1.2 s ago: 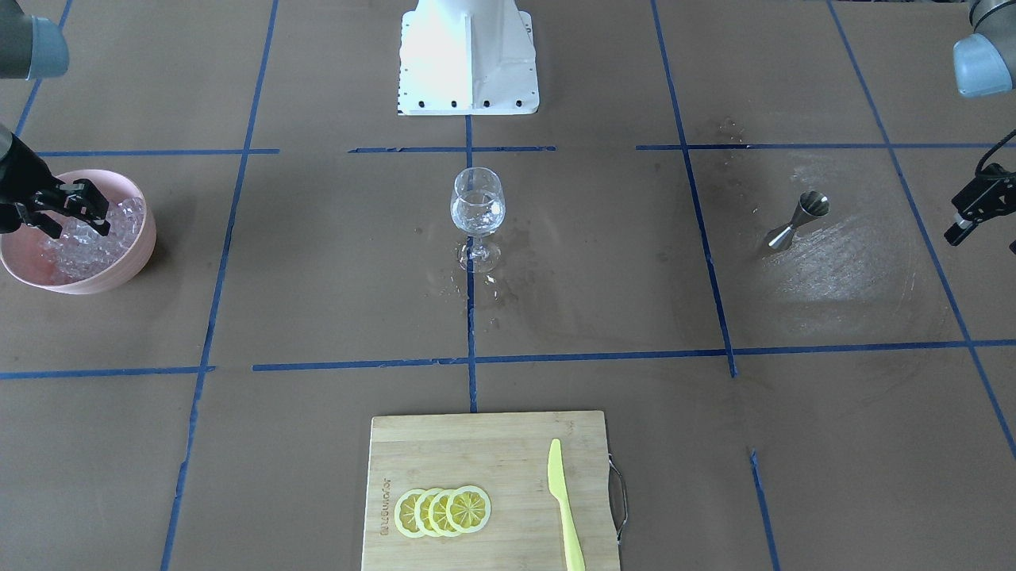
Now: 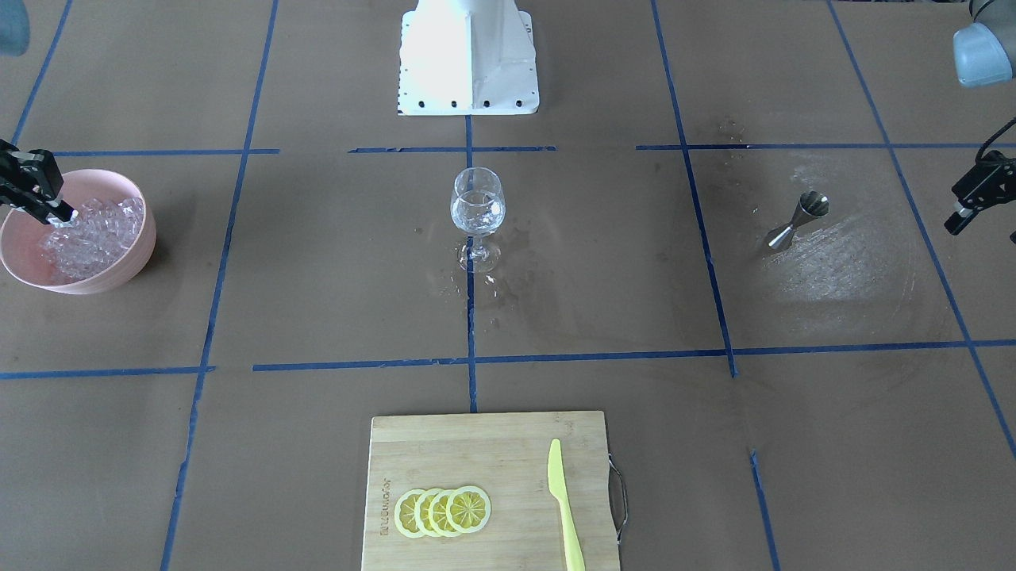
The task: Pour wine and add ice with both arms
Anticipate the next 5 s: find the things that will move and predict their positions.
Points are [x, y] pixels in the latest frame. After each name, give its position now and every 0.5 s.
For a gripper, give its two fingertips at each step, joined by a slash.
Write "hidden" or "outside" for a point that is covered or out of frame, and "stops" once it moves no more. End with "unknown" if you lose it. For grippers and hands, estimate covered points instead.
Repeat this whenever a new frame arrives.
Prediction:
clear ice cube: [62, 217] [210, 206] [358, 195] [441, 185] [469, 175] [479, 191] [478, 205] stops
robot's left gripper: [1014, 244]/[953, 232] [1014, 243]/[952, 231] [1014, 244]/[952, 230] [1014, 244]/[952, 230] [1014, 243]/[952, 229] [1014, 243]/[952, 229] [1014, 242]/[952, 228] outside/[954, 232] outside/[970, 243] outside outside
robot's right gripper: [73, 224]/[58, 226] [135, 230]/[120, 234] [341, 211]/[327, 214] [476, 183]/[461, 185] [488, 177]/[473, 179] [488, 175]/[473, 178] [494, 171]/[443, 179] [346, 228]/[290, 231] [108, 313]/[39, 317] outside outside

